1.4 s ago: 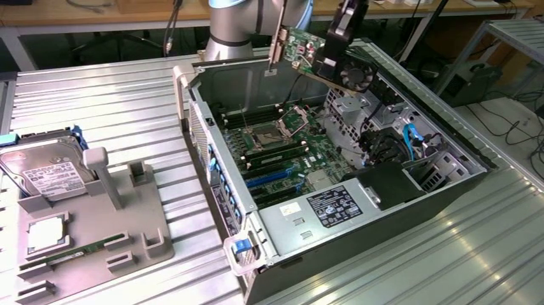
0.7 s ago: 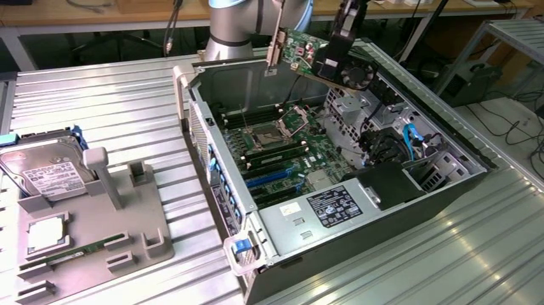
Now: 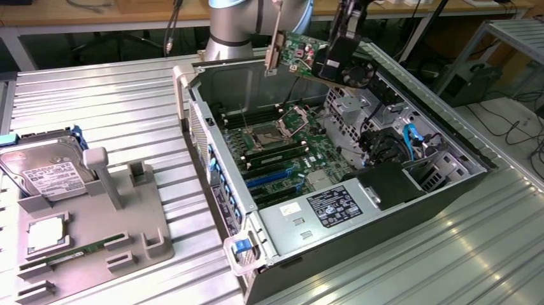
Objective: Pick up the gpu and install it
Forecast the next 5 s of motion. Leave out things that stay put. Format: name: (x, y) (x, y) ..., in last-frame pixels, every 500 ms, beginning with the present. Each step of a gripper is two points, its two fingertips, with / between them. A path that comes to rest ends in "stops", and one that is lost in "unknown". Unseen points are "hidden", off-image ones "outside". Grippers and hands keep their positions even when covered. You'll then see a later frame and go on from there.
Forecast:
graphics card with fan: (320, 59) (320, 59) (319, 60) (319, 60) (319, 61) (318, 62) (318, 64) (317, 67) (315, 72) (313, 76) (310, 81)
gripper: (328, 69)/(327, 75) (327, 69)/(327, 76) (327, 69)/(328, 76) (326, 69)/(328, 76) (325, 69)/(328, 77) (324, 70)/(329, 77) (324, 71)/(329, 78) (323, 73)/(329, 81) (322, 77)/(328, 84) (317, 82)/(323, 89) (316, 86)/(321, 93)

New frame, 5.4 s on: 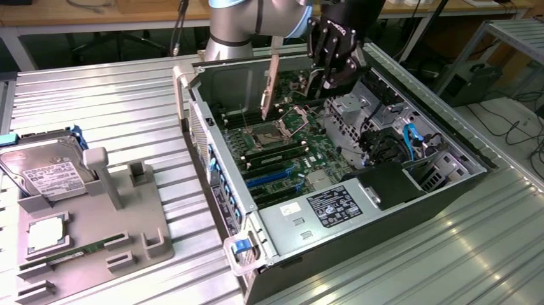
graphics card with fan: (309, 85) (305, 89) (302, 92) (297, 97) (292, 102) (288, 107) (288, 114) (289, 117) (288, 119) stops
gripper: (315, 88)/(321, 95) (314, 91)/(319, 98) (309, 95)/(315, 102) (306, 99)/(311, 106) (297, 104)/(301, 112) (294, 110)/(298, 117) (294, 116)/(299, 123) (294, 118)/(299, 125) (294, 121)/(299, 128) stops

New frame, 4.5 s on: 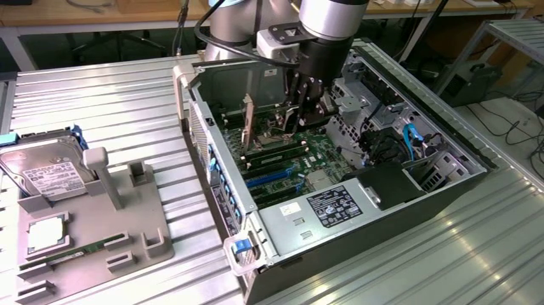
graphics card with fan: (287, 121) (287, 121) (287, 121) (287, 121) (285, 123) (283, 125) (282, 130) (281, 134) (279, 137) stops
gripper: (293, 122)/(298, 130) (293, 122)/(298, 130) (293, 122)/(298, 130) (293, 122)/(298, 130) (291, 125)/(295, 133) (290, 128)/(294, 135) (289, 132)/(293, 139) (288, 134)/(292, 142) (286, 137)/(291, 145) (286, 140)/(291, 148) (286, 142)/(290, 149)

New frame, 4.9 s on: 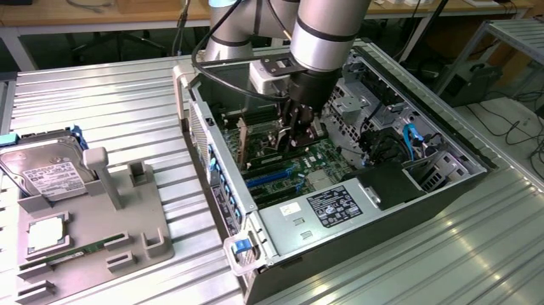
graphics card with fan: (279, 141) (277, 142) (276, 144) (274, 146) (273, 148) (272, 151) (272, 153) (271, 156) (270, 158) (269, 159) (267, 162)
gripper: (286, 142)/(290, 149) (284, 143)/(289, 151) (284, 146)/(289, 153) (283, 147)/(287, 154) (283, 150)/(287, 158) (282, 153)/(287, 160) (281, 154)/(285, 162) (280, 157)/(284, 164) (279, 159)/(283, 167) (278, 161)/(282, 168) (276, 162)/(280, 170)

